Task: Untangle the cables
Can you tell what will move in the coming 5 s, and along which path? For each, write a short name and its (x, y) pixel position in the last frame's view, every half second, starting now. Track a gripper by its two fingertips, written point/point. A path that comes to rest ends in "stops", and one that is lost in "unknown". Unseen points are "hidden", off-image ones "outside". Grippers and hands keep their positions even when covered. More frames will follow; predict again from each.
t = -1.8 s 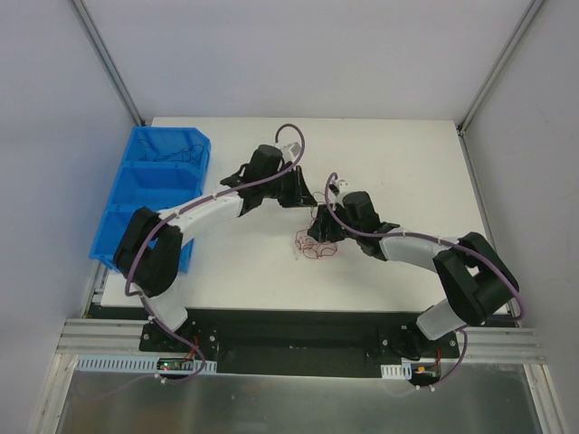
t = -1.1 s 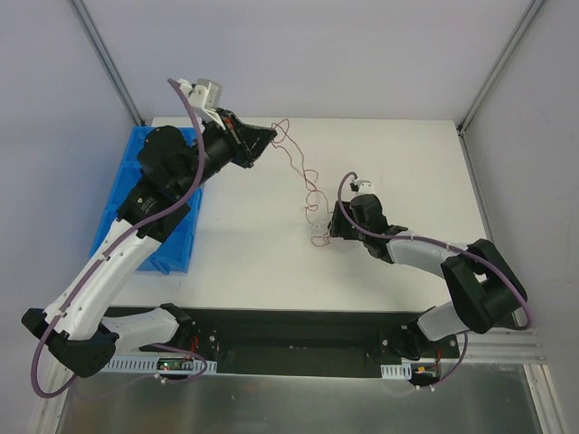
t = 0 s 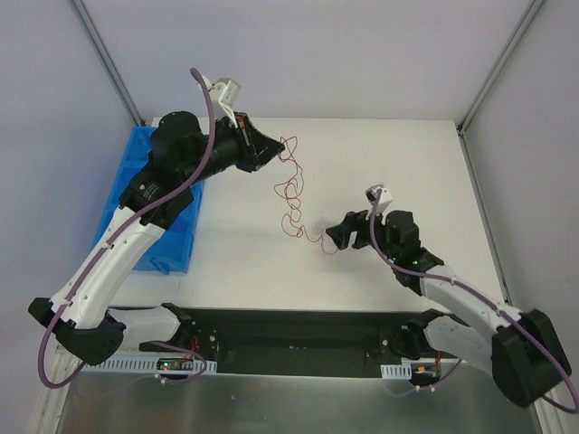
red cable: (289, 176) (287, 178) (286, 174) (273, 176) (255, 195) (272, 212) (288, 235) (303, 233) (313, 231) (312, 235) (275, 204)
red cable: (305, 226) (310, 228) (331, 224) (371, 228) (393, 244) stops
robot's left gripper: (283, 144)/(284, 144) (281, 151)/(282, 151) (274, 152)/(275, 152) (255, 156)/(256, 156) (251, 160)/(252, 160) (286, 191)/(287, 192) (295, 208)/(296, 208) (276, 199)/(290, 203) (278, 225)/(293, 229) (302, 216)/(317, 222) (303, 195)/(304, 195)
robot's right gripper: (328, 229)/(347, 222) (306, 232)/(321, 219) (307, 211)/(307, 211) (399, 222)/(399, 222) (396, 229)/(404, 232) (340, 209)/(357, 205) (305, 222)/(314, 214) (303, 223)/(303, 223) (319, 215)/(319, 215) (317, 221)/(317, 221) (312, 215)/(317, 214)

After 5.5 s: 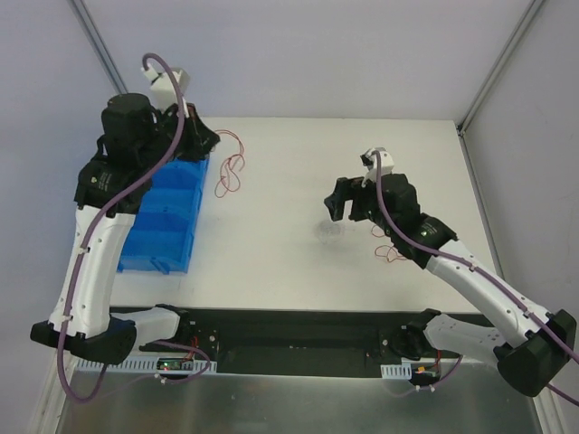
red cable: (229, 164) (179, 174) (158, 195) (158, 200) hidden hidden hidden hidden (160, 201) stops
red cable: (391, 242) (391, 242) (391, 242) (391, 242) (390, 241) (388, 240) (383, 234) (369, 223) (328, 213) (326, 193) (319, 200)
robot's left gripper: (219, 137)/(220, 137) (155, 165)/(156, 165) (136, 189)/(151, 176) (185, 170)/(198, 158) (256, 184)/(263, 182) (272, 193)/(278, 193) (280, 194)/(287, 202) (293, 208)/(295, 221) (304, 206)/(312, 221) (309, 201)/(314, 207) (312, 201)/(314, 202)
robot's right gripper: (327, 200)/(356, 194) (345, 215)/(374, 210) (345, 213)/(374, 210) (397, 239)/(420, 253) (391, 246)/(402, 257) (396, 252)/(396, 252) (386, 240)/(386, 240) (358, 210)/(358, 210) (333, 167)/(333, 167) (313, 157)/(313, 157) (309, 162)/(309, 162)

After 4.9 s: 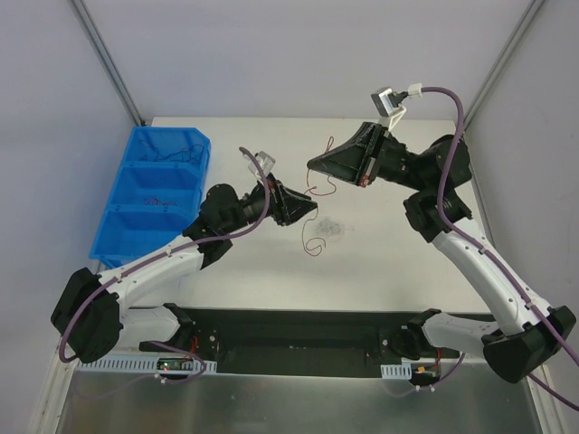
red cable: (318, 198) (321, 215) (332, 223) (320, 218) (264, 201) (190, 179) (171, 189) (164, 196) stops
robot's left gripper: (312, 198)/(316, 202) (290, 200)/(290, 200) (302, 200)/(315, 225) (322, 221)/(322, 222) (235, 175)/(236, 175) (166, 163)/(166, 162) (153, 180)/(153, 179) (144, 182)/(154, 170) (219, 178)/(229, 174) (304, 212)/(312, 214) (322, 210)/(333, 215)
robot's right gripper: (309, 162)/(309, 162) (318, 187)/(318, 187) (316, 189)/(316, 189) (318, 185)/(318, 185) (322, 205)/(340, 198) (324, 223)/(345, 219) (321, 229)/(342, 225) (322, 228)/(343, 224) (337, 228)/(352, 229) (341, 234)/(345, 235) (337, 233)/(337, 233)

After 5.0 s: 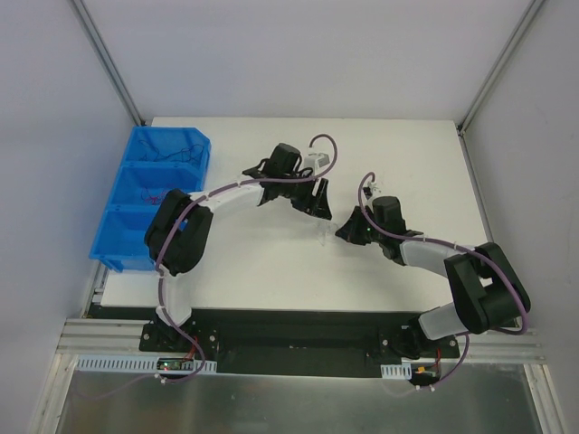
white cable: (329, 230) (329, 230) (329, 230) (330, 230) (346, 229) (370, 226) (338, 222) (321, 224) (309, 226) (256, 200) (187, 193)
white cable: (327, 231) (327, 231) (325, 233) (324, 237) (281, 235) (216, 230) (286, 246) (288, 250) (279, 254) stops
white cable: (327, 230) (327, 230) (326, 231) (326, 234) (283, 234) (218, 232) (292, 246) (300, 248) stops
robot's left gripper: (321, 211)/(332, 216) (325, 226)/(330, 227) (324, 242)/(329, 244) (326, 249)/(327, 249) (276, 211)/(277, 212) (216, 190)/(217, 190) (263, 222)/(271, 225) (296, 217)/(318, 230) (326, 227)/(327, 227) (237, 168)/(238, 169) (159, 206)/(160, 206)
robot's right gripper: (337, 233)/(337, 233) (336, 233)/(336, 233) (334, 233)/(334, 233) (336, 232)/(336, 232) (358, 232)/(358, 232) (391, 233)/(391, 233) (362, 225)/(362, 225) (332, 226)/(332, 226) (331, 226)/(331, 226) (331, 226)/(338, 224) (330, 225)/(337, 224)

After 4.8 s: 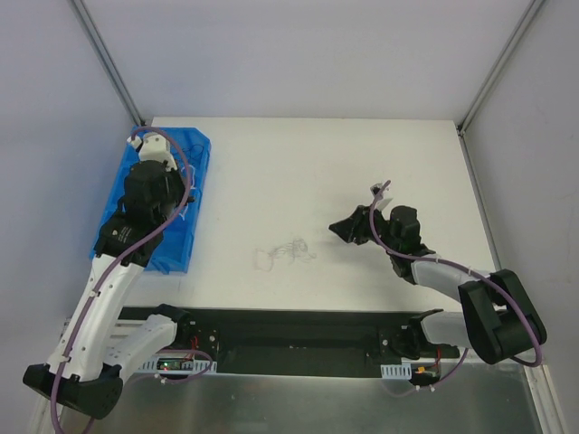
white cable: (187, 193) hidden hidden hidden hidden hidden (170, 246) stops
white cable: (275, 256) (275, 256) (275, 256) (275, 256) (275, 256) (273, 254) (221, 186) (189, 170) (192, 184) (166, 237) (174, 241)
white cable: (298, 250) (298, 250) (298, 250) (298, 250) (298, 250) (299, 249) (341, 233) (356, 230) (345, 232) (340, 233) (340, 233)
robot's left gripper: (184, 180)/(185, 180) (138, 227)/(140, 226) (167, 215)/(193, 202) (255, 254)/(272, 252) (256, 260)/(266, 258) (261, 254)/(262, 254) (223, 180)/(224, 180) (177, 159)/(178, 159) (167, 171)/(168, 171) (129, 197)/(130, 197) (133, 221)/(135, 221)
robot's right gripper: (330, 225)/(337, 224) (329, 226)/(336, 225) (320, 226)/(326, 225) (301, 241)/(307, 239) (299, 252)/(312, 246) (302, 255)/(307, 252) (334, 235)/(334, 235) (365, 233)/(365, 233) (353, 236)/(353, 236) (348, 237)/(348, 237) (347, 237)/(347, 237)

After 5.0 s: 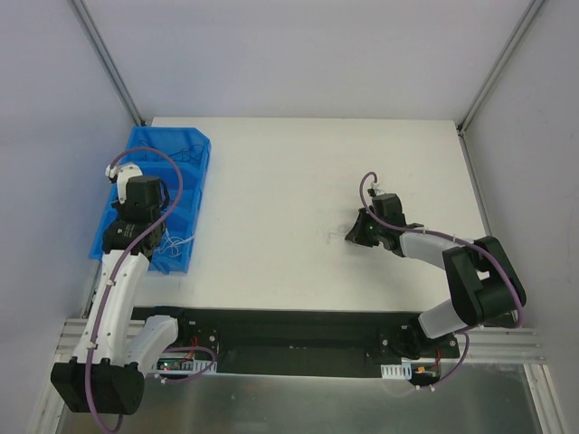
white cable: (340, 233) (318, 242) (310, 245) (305, 247) (316, 239) (316, 229) (315, 227) (313, 227) (274, 215) (224, 207) (178, 206)
robot's left gripper: (133, 221)/(136, 221) (139, 208)/(171, 194) (257, 242)/(274, 240) (299, 251)/(306, 250) (311, 246)/(311, 246) (313, 231)/(313, 231) (312, 231)/(313, 231) (314, 230)/(314, 230) (252, 200)/(252, 200) (212, 189)/(213, 189) (160, 193)/(161, 193)
robot's right gripper: (347, 237)/(347, 237) (323, 238)/(323, 238) (305, 243)/(305, 243) (303, 242)/(303, 242) (324, 230)/(325, 230) (326, 235)/(336, 233) (314, 236)/(328, 232) (312, 234)/(312, 234) (347, 227)/(347, 227) (320, 232)/(333, 231) (318, 232)/(330, 230)

